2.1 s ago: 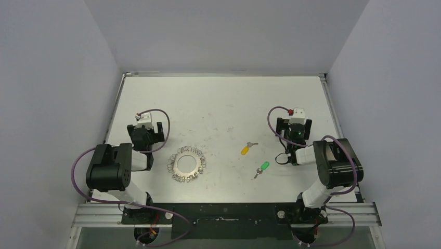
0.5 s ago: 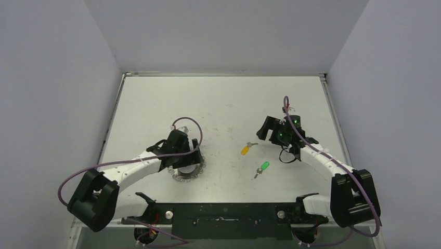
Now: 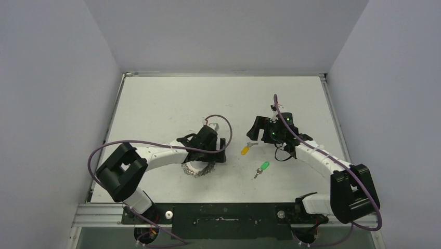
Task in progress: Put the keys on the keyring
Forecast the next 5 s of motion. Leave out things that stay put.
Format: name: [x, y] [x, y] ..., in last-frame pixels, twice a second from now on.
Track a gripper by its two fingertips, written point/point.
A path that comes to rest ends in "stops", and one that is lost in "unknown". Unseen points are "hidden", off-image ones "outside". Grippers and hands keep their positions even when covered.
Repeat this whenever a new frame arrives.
metal disc with keyrings: [198, 160] [207, 161] stops
robot's left gripper: [208, 159]/[225, 160] [206, 150]/[221, 150] [181, 171]/[193, 164] [190, 159]/[198, 155] [183, 153]/[194, 151] [178, 148]/[190, 147] [184, 150]/[194, 151] [185, 147]/[194, 150] [194, 154]/[201, 158] [205, 154]/[211, 159] [202, 154]/[209, 159]
robot's right gripper: [247, 134]/[265, 136] [232, 136]/[248, 134] [218, 154]/[229, 149] [217, 165]/[221, 163] [214, 165]/[225, 160] [221, 147]/[229, 136] [220, 154]/[224, 143] [220, 151]/[221, 142] [220, 151]/[221, 144] [219, 150]/[219, 146] [218, 149]/[218, 145]

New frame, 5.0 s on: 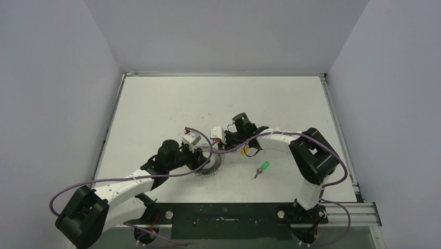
metal disc with keyrings: [206, 160] [206, 160] [206, 159] [206, 161] [210, 177] [204, 180] [205, 179] [205, 179] [204, 179] [204, 179] [205, 169]
robot's left gripper: [203, 154]/[209, 160] [201, 154]/[208, 159] [199, 153]/[206, 158] [200, 152]/[205, 159] [202, 154]/[205, 161] [197, 152]/[203, 160] [185, 153]/[201, 160] [178, 170]/[194, 168] [184, 174]/[195, 171] stops
robot's right gripper: [218, 149]/[218, 145] [218, 152]/[218, 150] [219, 151]/[219, 150] [217, 151]/[217, 149] [222, 170]/[222, 169] [217, 169]/[216, 164] [216, 153]/[224, 132] [225, 139]/[241, 127] [218, 159]/[228, 153] [220, 174]/[223, 172] [219, 157]/[220, 157]

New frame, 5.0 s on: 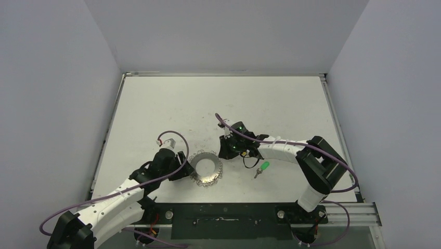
metal disc with keyrings: [205, 168] [207, 164] [207, 164] [207, 163] [207, 162] [205, 158] [202, 154] stops
robot's right gripper: [219, 156]/[221, 155] [219, 162]/[227, 158] [219, 163]/[223, 161] [219, 162]/[227, 158] [221, 165]/[225, 163] [214, 150]/[220, 147] [208, 151]/[214, 149] [204, 161]/[208, 159] [203, 164]/[207, 161] stops

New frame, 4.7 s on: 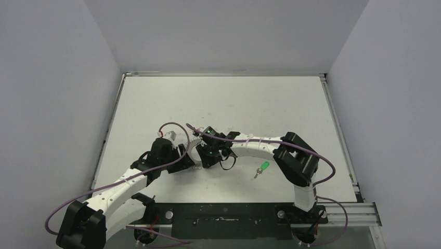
metal disc with keyrings: [199, 153] [199, 153] [199, 153] [200, 151] [214, 151] [214, 154] [207, 157] stops
robot's left gripper: [183, 166]/[193, 164] [183, 167]/[193, 164] [182, 167]/[192, 164] [181, 164]/[191, 162] [181, 138]/[190, 140] [195, 137]/[202, 145] [205, 143]/[209, 153] [200, 142]/[204, 150] [203, 143]/[206, 151] stops
robot's right gripper: [204, 167]/[208, 164] [202, 166]/[205, 164] [202, 165]/[204, 164] [205, 161]/[206, 160] [211, 139]/[212, 138] [211, 141]/[211, 140] [207, 143]/[207, 141] [207, 144]/[207, 142] [205, 147]/[205, 144] stops

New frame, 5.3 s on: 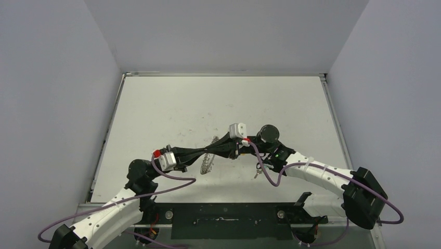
metal disc with keyrings: [210, 155] [209, 162] [211, 164] [211, 159] [212, 162] [211, 162] [209, 163] [207, 164] stops
robot's right gripper: [205, 150]/[205, 148] [210, 156]/[209, 153] [211, 154]/[210, 152] [210, 155]/[210, 153] [211, 155]/[211, 153] [211, 162]/[211, 144] [213, 148]/[222, 124] [241, 127]/[260, 123] [255, 156]/[268, 158] [257, 164]/[265, 165] [262, 168]/[264, 168]

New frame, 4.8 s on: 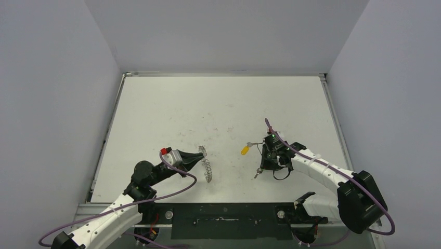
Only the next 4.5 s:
key with green tag: [262, 169] [262, 169] [260, 167] [254, 152] [242, 148] [225, 155] [217, 164] [212, 167] stops
robot's right gripper: [261, 168]/[265, 168] [261, 168]/[265, 168] [260, 168]/[262, 168] [258, 149]/[260, 149] [242, 144]/[244, 144] [225, 151]/[225, 150] [216, 160]/[216, 159] [212, 163]/[212, 162] [211, 160]/[211, 159] [212, 160]/[212, 158]

